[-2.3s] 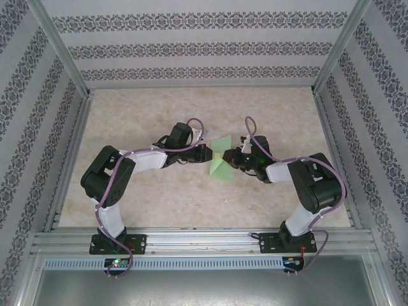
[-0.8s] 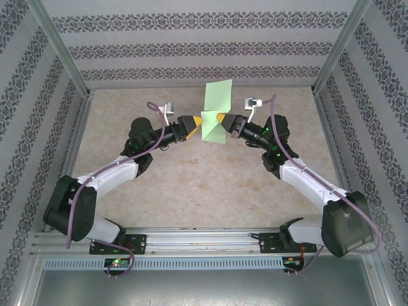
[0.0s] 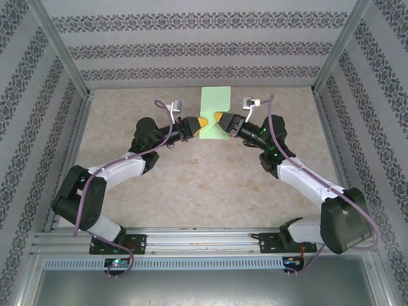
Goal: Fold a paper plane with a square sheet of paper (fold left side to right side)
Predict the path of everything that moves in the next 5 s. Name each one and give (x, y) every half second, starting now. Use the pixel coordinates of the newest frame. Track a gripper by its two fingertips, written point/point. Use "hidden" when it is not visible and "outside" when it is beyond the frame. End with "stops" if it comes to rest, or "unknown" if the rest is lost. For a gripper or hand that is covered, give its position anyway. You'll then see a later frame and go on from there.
light green paper sheet: (215, 113) (213, 123) (193, 136) (198, 148) (202, 160) (207, 171) stops
robot's left gripper: (207, 123)/(207, 122) (205, 130)/(205, 130) (191, 148)/(191, 148) (185, 159)/(185, 159) (194, 174)/(196, 175) (210, 178)/(217, 180) (215, 167)/(223, 167) (192, 160)/(199, 158) (190, 162)/(195, 161) (190, 166)/(196, 165) (191, 174)/(196, 172)
robot's right gripper: (216, 115)/(217, 115) (234, 123)/(238, 124) (258, 143)/(272, 147) (266, 148)/(286, 156) (266, 149)/(287, 157) (261, 153)/(280, 161) (251, 156)/(262, 162) (219, 168)/(220, 168) (215, 170)/(216, 170) stops

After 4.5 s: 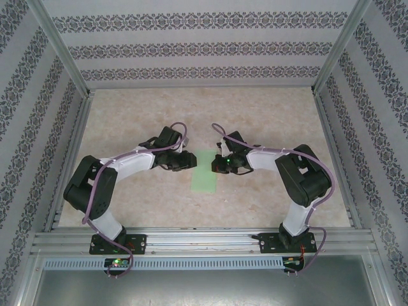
robot's left gripper: (190, 166)/(196, 165) (191, 174)/(196, 172) (192, 176)/(197, 174) (195, 174)/(199, 172) (197, 173)/(197, 173) (197, 173)/(197, 173) (198, 173)/(198, 173) (198, 173)/(198, 173) (192, 172)/(197, 169) (193, 155)/(195, 153) (198, 160)/(200, 159)
robot's right gripper: (213, 170)/(213, 170) (213, 170)/(213, 170) (213, 170)/(213, 170) (213, 170)/(213, 170) (212, 168)/(216, 168) (208, 180)/(219, 174) (202, 196)/(213, 183) (198, 187)/(203, 180) (202, 183)/(203, 182) (199, 184)/(199, 184) (198, 186)/(198, 186)

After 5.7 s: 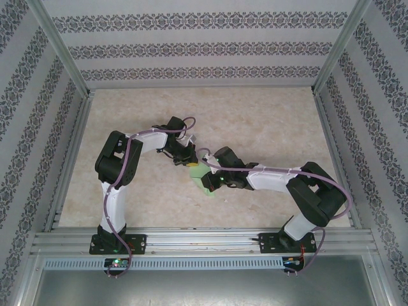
robot's left gripper: (197, 165)/(198, 165) (197, 165)/(198, 165) (197, 165)/(198, 165) (197, 165)/(198, 165) (197, 165)/(198, 165) (196, 164)/(199, 164) (192, 154)/(194, 154) (194, 173)/(195, 172) (199, 176)/(201, 175) stops

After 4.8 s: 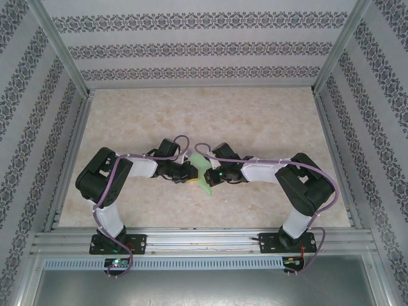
robot's right gripper: (207, 179)/(207, 179) (207, 179)/(207, 178) (207, 172)/(212, 171) (209, 181)/(209, 181) (205, 189)/(206, 189) (207, 190)/(207, 190) stops

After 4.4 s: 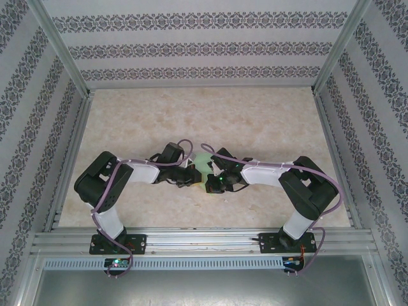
robot's left gripper: (203, 182)/(203, 182) (203, 182)/(203, 182) (202, 181)/(202, 181) (193, 172)/(193, 172) (186, 164)/(186, 164) (199, 177)/(199, 177) stops
robot's right gripper: (208, 191)/(209, 191) (209, 191)/(209, 191) (209, 191)/(210, 191) (209, 190)/(209, 190) (209, 190)/(209, 190) (209, 190)/(209, 190) (209, 190)/(209, 190) (208, 185)/(209, 185) (201, 185)/(201, 185) (202, 185)/(202, 185) (205, 186)/(205, 186)

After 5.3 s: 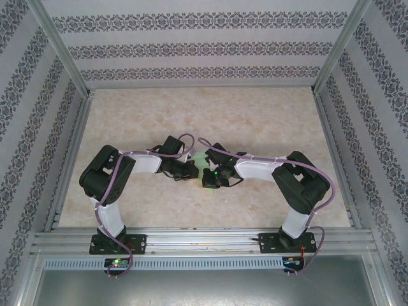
robot's left gripper: (199, 177)/(199, 177) (199, 177)/(199, 177) (199, 177)/(199, 177) (199, 177)/(199, 177) (199, 177)/(199, 177) (199, 178)/(199, 178) (199, 176)/(201, 175) (187, 159)/(193, 158) (181, 164)/(188, 161) stops
robot's right gripper: (205, 186)/(206, 186) (208, 188)/(209, 188) (213, 190)/(213, 190) (206, 188)/(206, 188) (207, 191)/(207, 191) (213, 193)/(213, 193) (219, 177)/(224, 178) (205, 173)/(211, 172) (203, 172)/(210, 171) (205, 173)/(210, 172) (207, 169)/(207, 169)

